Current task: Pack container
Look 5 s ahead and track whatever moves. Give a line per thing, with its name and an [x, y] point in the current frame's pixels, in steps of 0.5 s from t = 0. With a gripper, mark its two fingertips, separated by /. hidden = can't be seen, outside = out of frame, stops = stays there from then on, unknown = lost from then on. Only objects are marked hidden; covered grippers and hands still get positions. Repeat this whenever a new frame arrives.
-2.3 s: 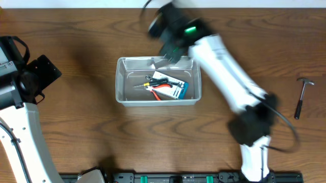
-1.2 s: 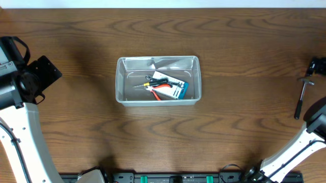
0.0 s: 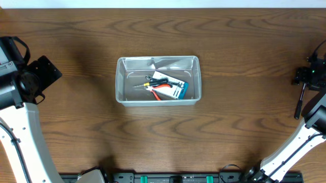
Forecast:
small claw hammer: [302, 97] [302, 97] [298, 96] [288, 91] [251, 52] [176, 66] [174, 69] stops
robot's left gripper: [20, 90]/[48, 70] [20, 90]/[48, 70] [20, 90]/[48, 71] [20, 91]/[48, 71] [21, 93]/[51, 76] [36, 85]/[67, 72] [45, 81]/[77, 71] [60, 71]/[93, 67] [60, 63]/[92, 60] [67, 77]/[102, 77] [69, 110]/[102, 111]
robot's right gripper: [294, 84]/[310, 88] [297, 86]/[306, 89] [299, 87]/[302, 88] [287, 81]/[288, 81] [236, 33]/[237, 32] [159, 63]/[159, 62] [157, 80]/[158, 71] [175, 31]/[192, 13] [242, 15]/[269, 9] [257, 15]/[289, 10] [258, 55]/[288, 54]

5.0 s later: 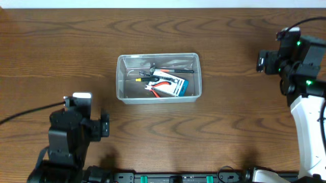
robot's left gripper: [69, 108]/[102, 109] [66, 126]/[100, 127] [66, 126]/[100, 127] [66, 126]/[100, 127] [66, 126]/[100, 127] [66, 126]/[100, 127] [66, 126]/[100, 127] [66, 126]/[100, 127] [66, 126]/[100, 127] [66, 126]/[100, 127] [69, 123]/[102, 125]
robot's right gripper: [259, 53]/[289, 52] [254, 70]/[282, 70] [254, 65]/[283, 65] [232, 62]/[258, 57] [227, 65]/[254, 59] [238, 88]/[269, 83] [241, 100]/[271, 98] [245, 102]/[274, 103] stops

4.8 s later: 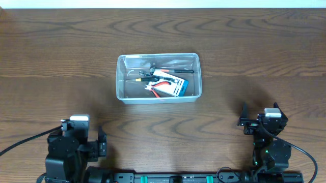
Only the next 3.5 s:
robot's left gripper: [66, 127]/[100, 128] [72, 109]/[106, 110] [77, 109]/[110, 111] [86, 101]/[115, 102] [87, 104]/[115, 104] stops

